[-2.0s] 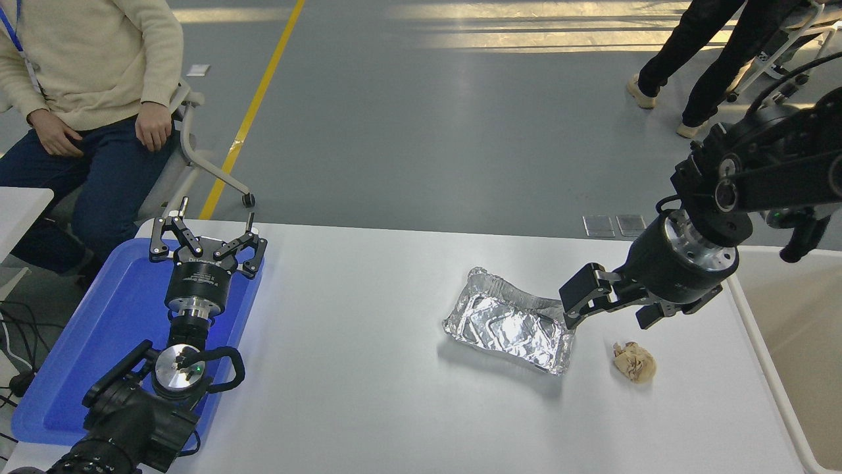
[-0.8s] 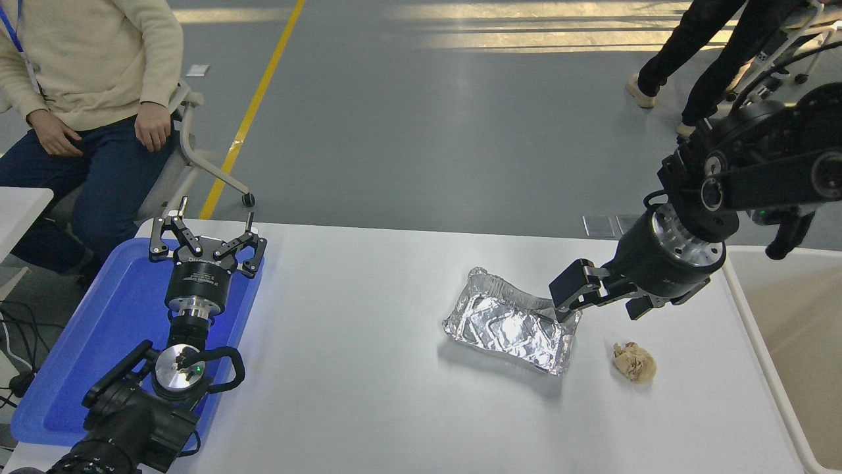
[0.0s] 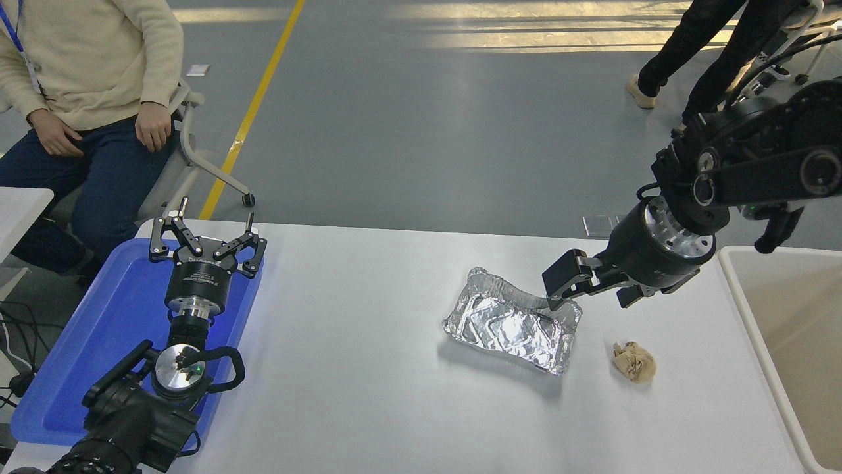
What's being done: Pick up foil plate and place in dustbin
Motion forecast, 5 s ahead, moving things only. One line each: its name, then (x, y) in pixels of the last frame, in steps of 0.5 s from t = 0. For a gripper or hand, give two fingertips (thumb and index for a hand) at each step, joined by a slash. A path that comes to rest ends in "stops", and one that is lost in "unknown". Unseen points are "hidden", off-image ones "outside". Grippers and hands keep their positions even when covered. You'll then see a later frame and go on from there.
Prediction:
crumpled foil tray: (512, 323) (512, 323) (512, 323) (512, 323) (512, 323) (512, 323) (512, 323) (509, 333) (512, 328) (524, 310) (555, 275)
robot's right gripper: (558, 302)/(623, 300) (560, 283)/(622, 284) (554, 289)/(609, 292) (545, 296)/(595, 301) (557, 312)/(606, 316) (563, 329)/(613, 333) (560, 337)/(581, 339) (565, 339)/(565, 339) (567, 328)/(567, 328) (585, 297)/(585, 297) (621, 252)/(621, 252)

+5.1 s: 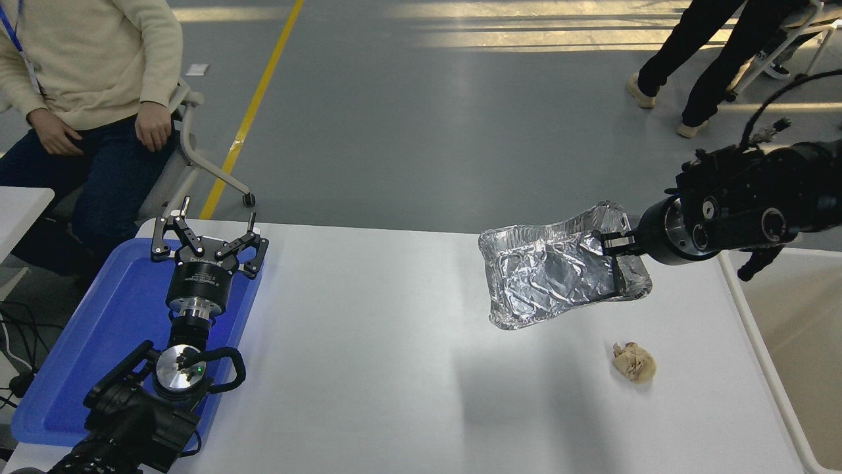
crumpled foil tray: (562, 267) (571, 243) (555, 226) (564, 232) (620, 253) (716, 263) (821, 260) (841, 263) (841, 271) (841, 289) (841, 305)
right hand: (138, 136)/(150, 150) (95, 120)/(98, 134) outside outside outside outside outside outside outside outside outside
robot's right gripper: (627, 247)/(627, 247) (644, 223)/(644, 223) (629, 210)/(629, 210) (626, 223)/(626, 223) (689, 249)/(689, 249) (787, 264)/(787, 264) outside outside outside outside outside

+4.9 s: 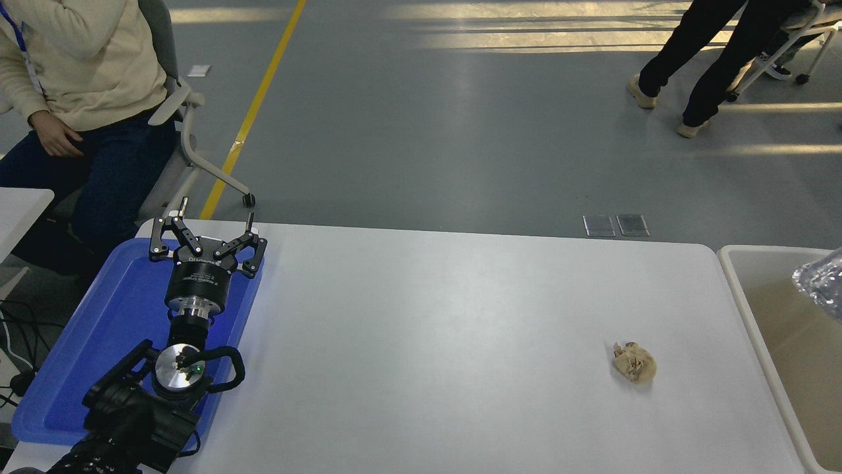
crumpled foil tray: (841, 300) (841, 320) hidden hidden hidden hidden hidden hidden hidden hidden hidden
left hand: (82, 138)/(82, 154) (82, 138)/(82, 154) (82, 138)/(82, 154) (82, 137)/(82, 153) (73, 134)/(75, 153) (81, 141)/(86, 155) (66, 137)/(74, 152) stops
right hand: outside outside outside outside (61, 150)/(64, 170) (78, 182)/(87, 206) (80, 181)/(82, 208) stops
robot's right gripper: outside outside outside (821, 265)/outside (737, 206)/(771, 246) (692, 203)/(739, 231) (656, 198)/(710, 216) (616, 218)/(674, 227) (596, 230)/(658, 238) (593, 250)/(659, 252) (594, 286)/(662, 284)

